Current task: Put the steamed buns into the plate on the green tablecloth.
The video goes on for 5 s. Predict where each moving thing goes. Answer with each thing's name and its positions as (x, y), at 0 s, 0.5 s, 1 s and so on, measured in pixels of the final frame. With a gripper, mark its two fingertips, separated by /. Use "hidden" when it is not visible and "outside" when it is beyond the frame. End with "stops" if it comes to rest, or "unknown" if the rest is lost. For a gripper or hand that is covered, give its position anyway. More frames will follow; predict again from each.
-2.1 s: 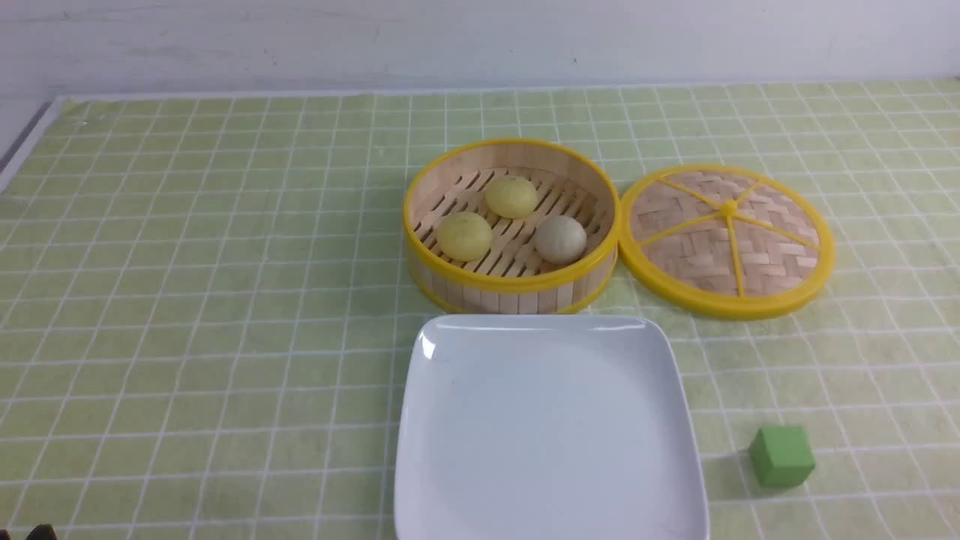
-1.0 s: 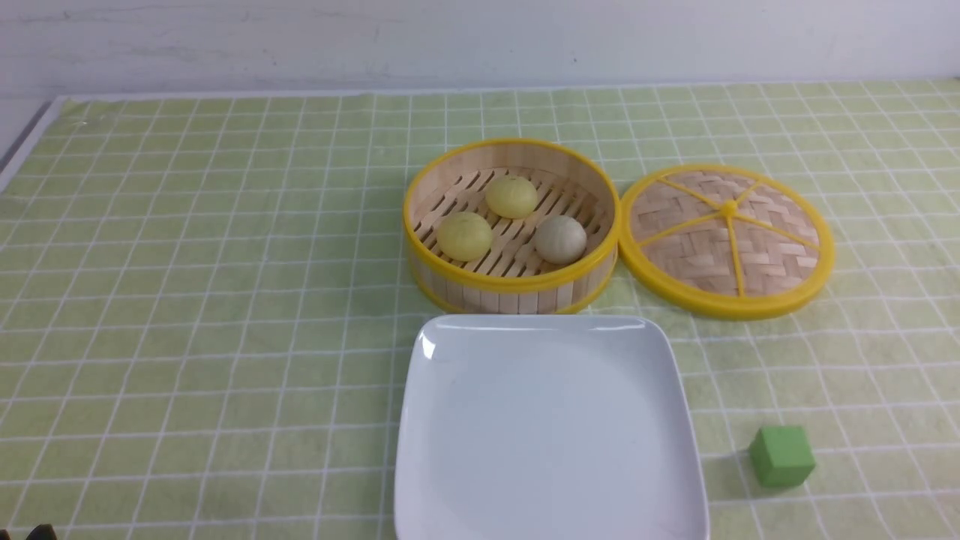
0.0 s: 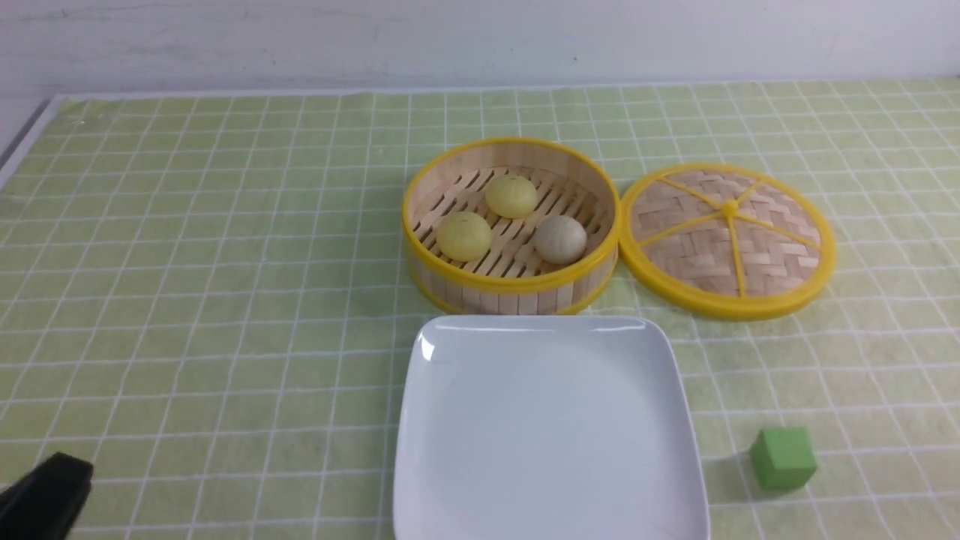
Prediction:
white steamed bun: (559, 239) (559, 239) (559, 239) (559, 239) (582, 207) (597, 369) (602, 406) stops
yellow steamed bun: (463, 235) (463, 235) (463, 235) (463, 235) (463, 235) (463, 235) (463, 235) (463, 235) (463, 234) (458, 239) (456, 302)
robot's left gripper: (72, 487)/(72, 471) outside (183, 527)/(203, 520) (173, 505)/(211, 490) (173, 502)/(211, 488) (172, 499)/(211, 485) (212, 452)/(218, 449) (429, 255)/(447, 251) (441, 216)/(486, 215) (455, 164)/(457, 164) (465, 360)/(471, 361)
robot's right gripper: outside (931, 473)/(934, 473) (619, 270)/(646, 260) (561, 223)/(589, 211) (588, 198)/(590, 197) (600, 399)/(615, 393) (781, 303)/(794, 298) (933, 516)/(934, 515) (919, 485)/(920, 485) stops

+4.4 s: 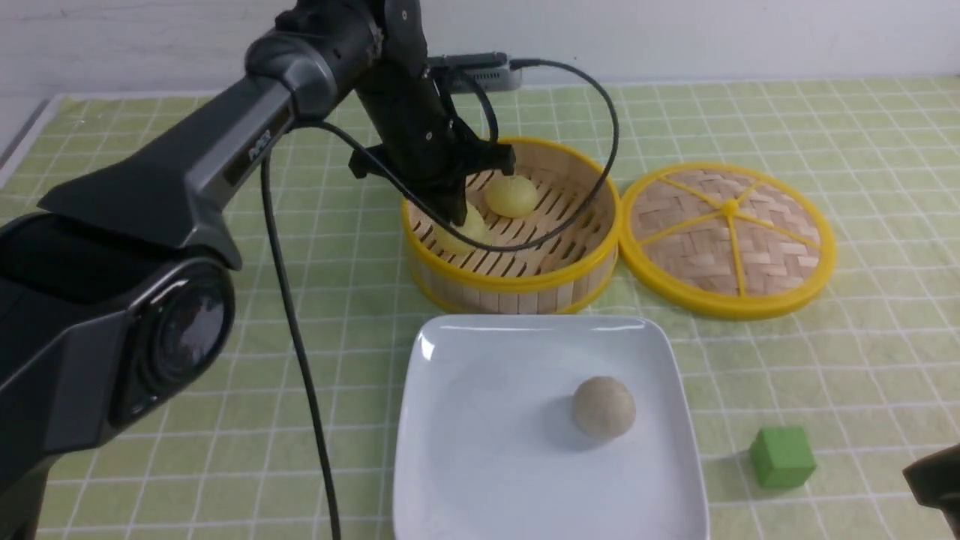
yellow steamed bun: (459, 226) (456, 289) (453, 352) (451, 390) (451, 390) (451, 390) hidden hidden hidden (451, 390) (451, 390)
yellow steamed bun: (511, 197) (511, 197) (511, 197) (511, 197) (512, 195) (508, 253) (494, 400) (483, 489) (476, 488) (469, 486) (466, 486)
robot's left gripper: (457, 219)/(459, 219) (461, 302)/(464, 302) (450, 300)/(497, 304) (487, 138)/(492, 137) (477, 209)/(524, 198) (514, 115)/(516, 114) (491, 401)/(494, 401) (470, 499)/(491, 503) (399, 430)/(468, 453) (404, 425)/(454, 441) (433, 428)/(434, 428)
robot's right gripper: (919, 483)/(921, 482) (919, 484)/(923, 482) (919, 488)/(925, 485) (913, 481)/(921, 477) (909, 476)/(920, 471) (908, 477)/(921, 470) (909, 476)/(924, 469) (901, 470)/(918, 462) outside outside outside

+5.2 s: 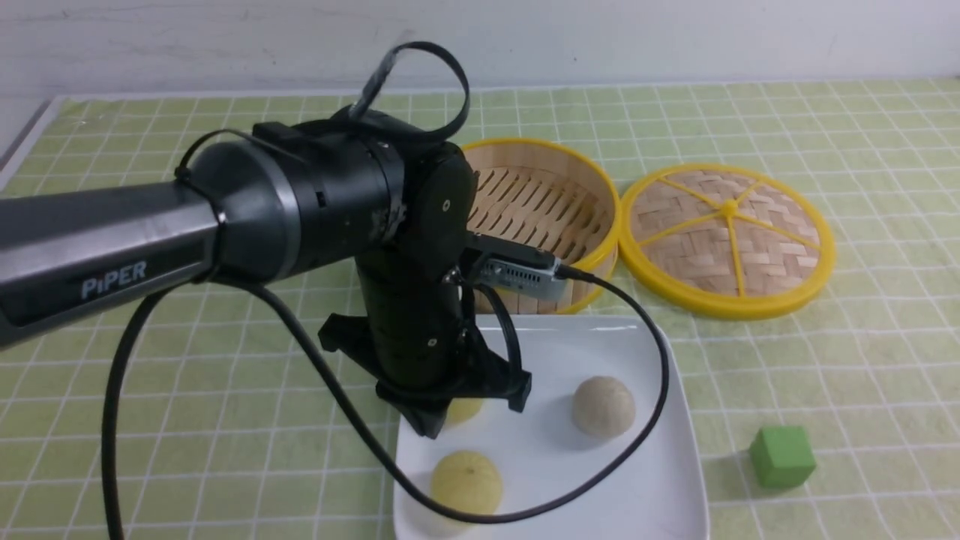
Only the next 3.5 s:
robot's left gripper: (433, 424)/(433, 425) (414, 376)/(414, 376) (203, 441)/(203, 441) (73, 468)/(75, 468) (34, 486)/(39, 487) (28, 536)/(35, 535) outside outside

